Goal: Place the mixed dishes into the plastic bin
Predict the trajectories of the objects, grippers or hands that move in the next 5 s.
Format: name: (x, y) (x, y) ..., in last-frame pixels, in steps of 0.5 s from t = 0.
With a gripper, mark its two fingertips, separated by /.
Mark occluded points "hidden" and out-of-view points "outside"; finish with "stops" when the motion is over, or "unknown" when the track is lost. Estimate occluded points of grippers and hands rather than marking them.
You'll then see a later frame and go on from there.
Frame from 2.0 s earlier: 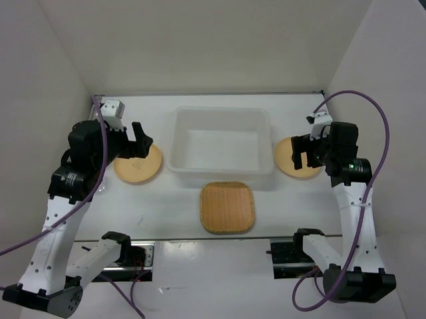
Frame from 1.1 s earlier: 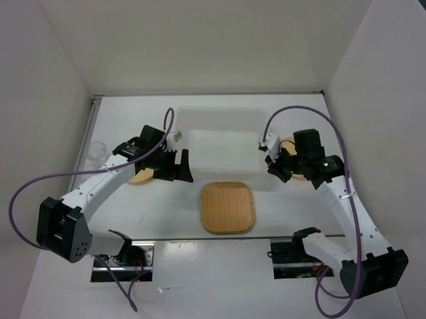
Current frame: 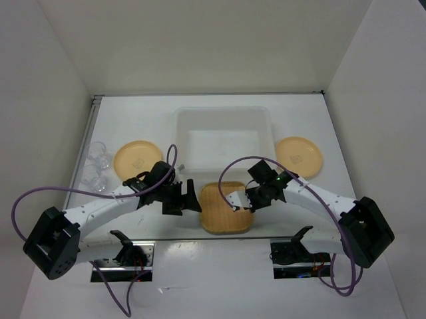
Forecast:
robot's left gripper: (183, 214)/(201, 210) (187, 215)/(204, 213) (187, 217)/(205, 214) (187, 217)/(205, 214) (190, 213)/(208, 210) (197, 211)/(214, 209) (198, 212)/(214, 209) (198, 211)/(214, 208) (198, 210)/(215, 207) (201, 208)/(217, 206) (215, 203)/(216, 203)
robot's right gripper: (252, 204)/(252, 204) (248, 201)/(248, 201) (245, 205)/(245, 205) (245, 207)/(245, 207) (244, 207)/(244, 207) (243, 206)/(243, 206) (245, 201)/(245, 201) (250, 202)/(250, 202) (252, 204)/(252, 204) stops

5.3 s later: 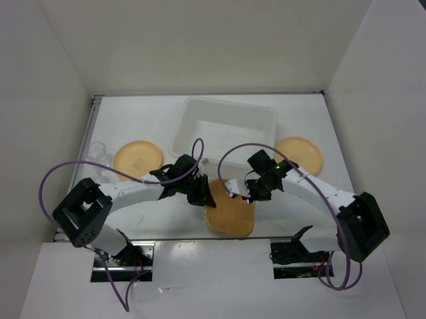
square woven bamboo tray: (230, 207) (236, 180) (242, 139) (235, 131) (237, 131) (243, 134) (243, 139) stops
robot's left gripper: (214, 206)/(215, 206) (218, 186)/(219, 186) (232, 124)/(233, 124) (222, 132)/(223, 132) (224, 133)/(225, 133) (231, 133)/(231, 133) (226, 134)/(239, 130) (194, 95)/(215, 91) (150, 150)/(169, 138) (143, 174)/(156, 155) (139, 189)/(147, 168)
robot's right gripper: (254, 198)/(254, 198) (275, 174)/(290, 161) (298, 163)/(327, 158) (295, 163)/(323, 158) (294, 163)/(322, 158) (294, 163)/(322, 158) (293, 163)/(321, 158) (293, 163)/(320, 158) stops

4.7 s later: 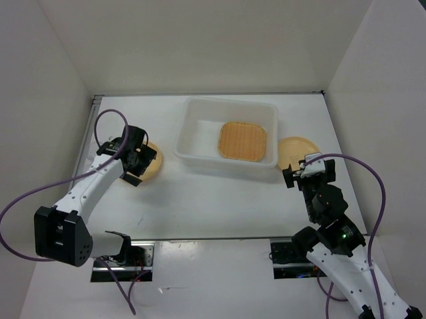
round tan plate: (138, 161) (138, 161) (138, 161) (151, 158) (154, 157) (156, 151) (149, 143) (143, 114) (198, 72) (237, 112) (244, 133)
robot's left gripper: (141, 179)/(153, 160) (140, 191)/(147, 171) (142, 189)/(146, 174) (145, 180)/(147, 176) (144, 186)/(150, 168) (149, 171)/(149, 171) (140, 161)/(140, 161) (128, 134)/(128, 134) (175, 87)/(175, 87) (212, 113)/(212, 113) (221, 133)/(221, 133)

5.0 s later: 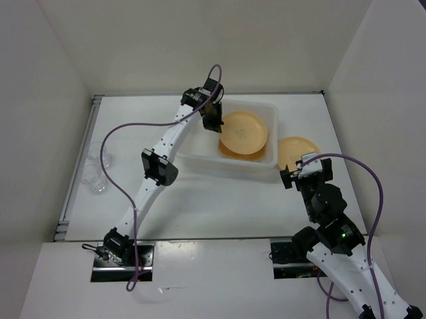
round tan plate: (298, 157) (298, 157) (298, 157) (298, 157) (298, 157) (297, 157) (294, 154) (294, 154) (296, 157) (311, 120) (280, 115)
robot's left gripper: (220, 132)/(220, 132) (220, 138)/(225, 137) (204, 119)/(225, 117) (134, 89)/(160, 78) (124, 124)/(148, 113) (134, 131)/(157, 122) (137, 136)/(160, 126) (143, 136)/(164, 126) (142, 143)/(164, 133) (142, 144)/(164, 135) (129, 144)/(151, 133)
robot's right gripper: (287, 164)/(314, 157) (287, 164)/(314, 157) (285, 161)/(311, 153) (294, 127)/(319, 122) (303, 150)/(326, 148) (302, 166)/(319, 165) (300, 162)/(317, 163) (304, 165)/(317, 167) (315, 161)/(315, 161) (345, 125)/(345, 125) (280, 105)/(280, 105)

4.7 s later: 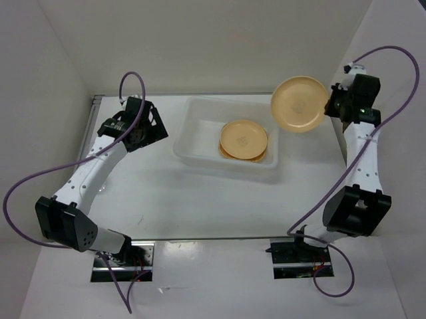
translucent white plastic bin: (228, 136) (230, 136) (231, 136) (235, 136) (236, 136) (237, 136) (238, 136) (242, 138) stops
square woven bamboo tray: (243, 142) (244, 142) (244, 142) (247, 143) (248, 144) (248, 144) (250, 144) (253, 145) stops
round tan plate: (244, 140) (244, 140) (244, 141) (248, 142) (249, 142) (249, 142) (251, 142) (254, 144) stops
round tan plate: (300, 104) (264, 124) (246, 136) (249, 140) (250, 141) (250, 141) (251, 142) (254, 143) stops
clear plastic cup: hidden hidden (99, 155) (99, 155) (99, 155) (99, 155) (103, 152) (106, 105) (163, 97) (216, 122) (210, 134)
robot's left gripper: (141, 144)/(163, 135) (120, 144)/(142, 132) (111, 150)/(133, 137) (99, 152)/(121, 137) (82, 159)/(101, 144) (96, 154)/(114, 144) (109, 154)/(113, 152) (110, 97)/(110, 97) (203, 96)/(203, 96) (225, 120)/(225, 120) (217, 134)/(219, 134)
robot's right gripper: (326, 106)/(326, 106) (273, 121)/(273, 121) (264, 126)/(264, 126) (263, 127)/(281, 122) (276, 150)/(298, 146) (278, 157)/(299, 154) (283, 161)/(305, 156) (289, 160)/(312, 156) (303, 148)/(328, 148) (316, 160)/(341, 160) (313, 161)/(338, 161)

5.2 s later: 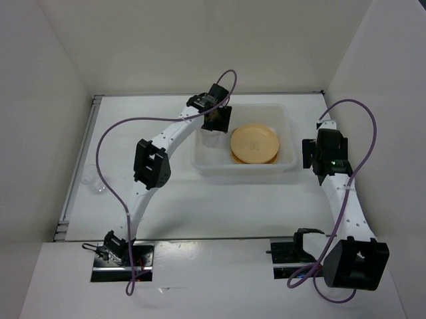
clear plastic cup: (94, 179) hidden hidden (94, 179) (94, 179) hidden (92, 178) (92, 178) (92, 178) (97, 175) (151, 137)
robot's left gripper: (212, 130)/(226, 132) (139, 101)/(163, 92) (113, 175)/(132, 165) (105, 165)/(124, 153) (97, 176)/(116, 163) (108, 172)/(108, 172) (103, 159)/(111, 154) (88, 169)/(105, 156) (91, 181)/(108, 168) (100, 171)/(100, 171) (147, 103)/(147, 103)
robot's right gripper: (313, 161)/(338, 160) (312, 161)/(337, 160) (304, 160)/(329, 158) stops

